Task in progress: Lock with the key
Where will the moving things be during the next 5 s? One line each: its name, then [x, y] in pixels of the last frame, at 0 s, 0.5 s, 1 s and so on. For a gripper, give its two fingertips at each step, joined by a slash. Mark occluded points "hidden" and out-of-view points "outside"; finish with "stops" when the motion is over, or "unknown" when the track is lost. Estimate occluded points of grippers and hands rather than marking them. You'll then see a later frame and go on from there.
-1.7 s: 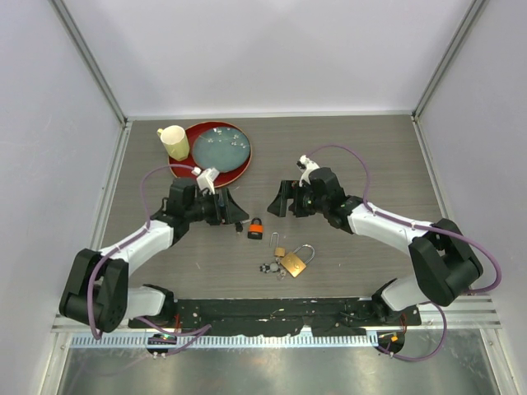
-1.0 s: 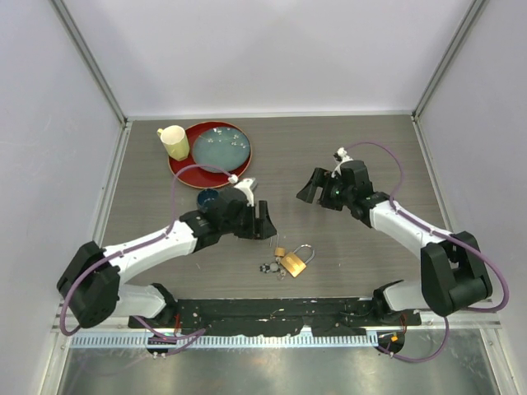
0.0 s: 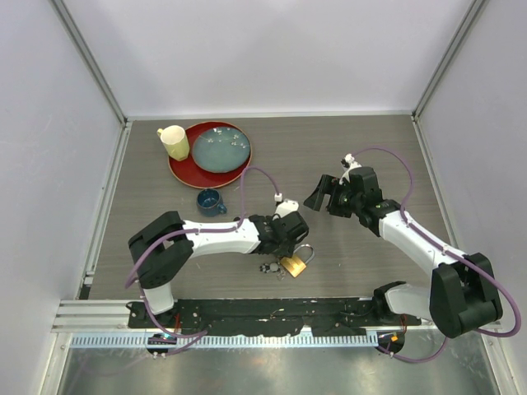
small brass padlock: hidden hidden hidden hidden hidden hidden [269, 234] [269, 238] [267, 238] [267, 236] [267, 215]
key with grey figurine keychain: [271, 267] [271, 267] [271, 267] [269, 262] [265, 253] [260, 245] [259, 249] [257, 257] [255, 255] [256, 251] hidden
robot's left gripper: [273, 245]/[288, 250] [273, 246]/[287, 249] [277, 245]/[285, 248] [285, 247]/[286, 248] [279, 216]/[280, 216] [273, 218]/[274, 219] [274, 234]/[275, 235] [274, 238]/[274, 239] [272, 239]/[273, 240] [272, 238]/[272, 240] [259, 198]/[271, 216]
robot's right gripper: [306, 203]/[327, 208] [306, 203]/[327, 208] [306, 203]/[327, 208] [306, 203]/[326, 208] [301, 199]/[319, 201] [288, 193]/[296, 185] [276, 219]/[279, 209] [273, 230]/[274, 222] [273, 235]/[274, 230] [274, 234]/[274, 234] [274, 217]/[275, 216]

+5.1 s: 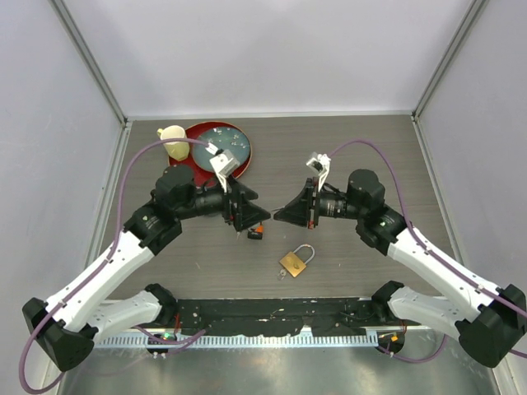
small brass padlock: [267, 213] [271, 201] [271, 196] [272, 194] [271, 195] [266, 192] [261, 204] stops
robot's left gripper: [258, 196]/[270, 213] [263, 181]/[270, 197] [265, 188]/[269, 202] [270, 194]/[271, 198] [269, 198]/[269, 200] [261, 193]/[262, 194] [255, 207]/[256, 207] [257, 209]/[257, 209] [258, 206]/[258, 206] stops
robot's right gripper: [275, 215]/[275, 214] [276, 202]/[277, 202] [279, 197]/[279, 197] [279, 197]/[280, 197] [279, 199]/[280, 197] [282, 198]/[295, 187] [284, 198]/[290, 190] [280, 208]/[282, 202] [278, 207]/[279, 205] [277, 207]/[279, 201] [278, 202]/[278, 201]

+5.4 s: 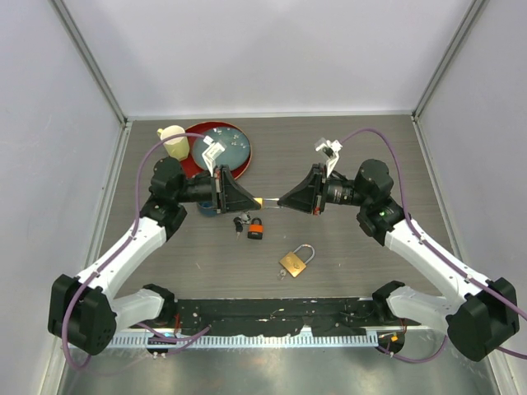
small brass padlock: [263, 202] [263, 201] [263, 200] [262, 197] [261, 191] [256, 182] [249, 172] [249, 169] [252, 170] [259, 172] [266, 175]
key with grey figurine keychain: [245, 217] [245, 216] [245, 215] [246, 213] [247, 209] [246, 204] [243, 197] [244, 195] [247, 196] [255, 195] [263, 195]
robot's left gripper: [260, 204]/[260, 205] [260, 203]/[260, 204] [261, 202]/[261, 202] [262, 201]/[262, 202] [264, 198]/[265, 199] [252, 185]/[253, 186] [246, 174]/[246, 175] [248, 174]/[248, 175] [249, 174]/[251, 177] [251, 179]/[260, 188] [253, 193]/[263, 206]
robot's right gripper: [278, 201]/[278, 200] [277, 200]/[277, 198] [275, 198]/[275, 197] [272, 196]/[272, 195] [280, 179]/[294, 168] [276, 171]/[284, 164] [255, 173]/[257, 168] [246, 163]/[246, 162] [246, 163]/[247, 163] [248, 162]/[249, 162] [265, 165]/[265, 165]

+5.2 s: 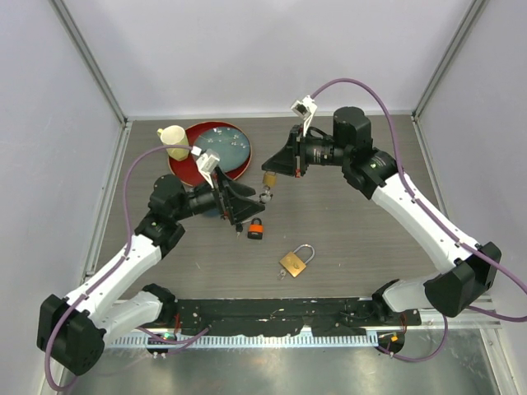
small brass padlock: [269, 176] [270, 176] [270, 177] [270, 177] [273, 193] [276, 210] [280, 223] [282, 229] stops
key with grey figurine keychain: [266, 195] [265, 197] [264, 200] [264, 202] [262, 208] [260, 214] [259, 216] [259, 216] [260, 216] [260, 214] hidden
robot's left gripper: [255, 191]/[264, 205] [273, 198]/[277, 209] [274, 203]/[276, 206] [276, 215]/[277, 218] [273, 224]/[274, 228] [270, 224]/[272, 228] [269, 224]/[271, 227] [269, 224]/[271, 228] [269, 225]/[272, 228] [268, 222]/[271, 224] [274, 213]/[278, 214]
robot's right gripper: [264, 166]/[264, 166] [261, 167]/[262, 166] [262, 166]/[263, 166] [265, 166]/[266, 166] [268, 161]/[269, 161] [270, 197]/[271, 197] [275, 218]/[276, 218] [277, 225]/[282, 225] [277, 221]/[286, 221] [283, 221]/[293, 220] [285, 231]/[294, 231]

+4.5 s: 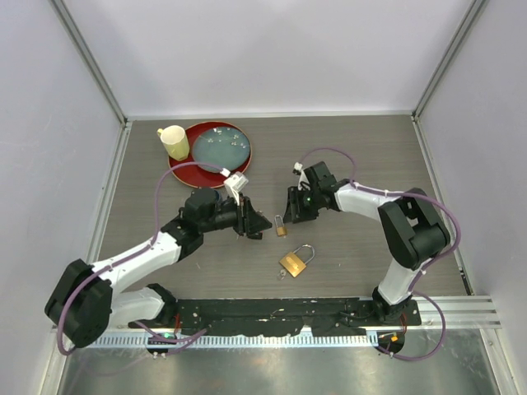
key with grey figurine keychain: [260, 214] hidden hidden hidden hidden [272, 233] [272, 233] [272, 233] [272, 233] hidden hidden
robot's left gripper: [268, 221]/[271, 223] [274, 213]/[278, 214] [269, 223]/[274, 224] [267, 219]/[277, 221] [265, 213]/[277, 216] [259, 211]/[277, 221] [254, 215]/[272, 225] [269, 219]/[285, 227] [288, 225]/[300, 229] [296, 246]/[303, 248] [297, 247]/[301, 248]
robot's right gripper: [284, 222]/[294, 222] [285, 231]/[294, 231] [281, 231]/[289, 231] [277, 232]/[286, 232] [278, 231]/[286, 231] [281, 216]/[292, 216] [299, 213]/[318, 215] [303, 232]/[319, 236] [311, 257]/[323, 264] [310, 252]/[317, 257] [307, 249]/[311, 253]

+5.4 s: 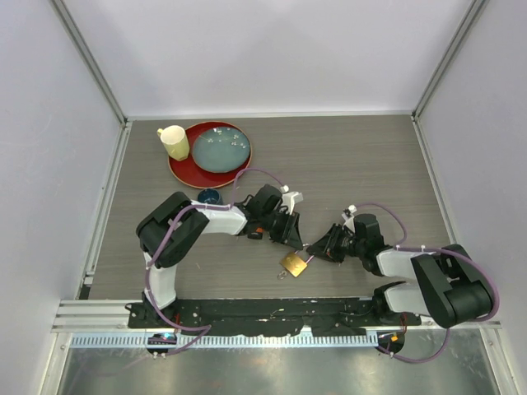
large brass padlock: [297, 260] [296, 256] [301, 233] [301, 210] [301, 202] [301, 201] [301, 198] [303, 201] [299, 205] [284, 209] [282, 221]
robot's left gripper: [300, 247]/[304, 248] [300, 237]/[308, 242] [292, 199]/[303, 215] [277, 202]/[287, 222] [280, 200]/[289, 222] [292, 202]/[299, 217] [297, 204]/[301, 212] [302, 207]/[303, 210] [295, 208]/[297, 211] [282, 213]/[283, 215] [280, 226]/[280, 228]
robot's right gripper: [307, 250]/[309, 252] [307, 243]/[308, 244] [308, 220]/[309, 220] [311, 191]/[312, 192] [313, 187]/[313, 188] [313, 186]/[313, 187] [313, 184]/[313, 185] [313, 183]/[313, 184] [311, 187]/[313, 193] [307, 188]/[320, 187] [302, 207]/[307, 198]

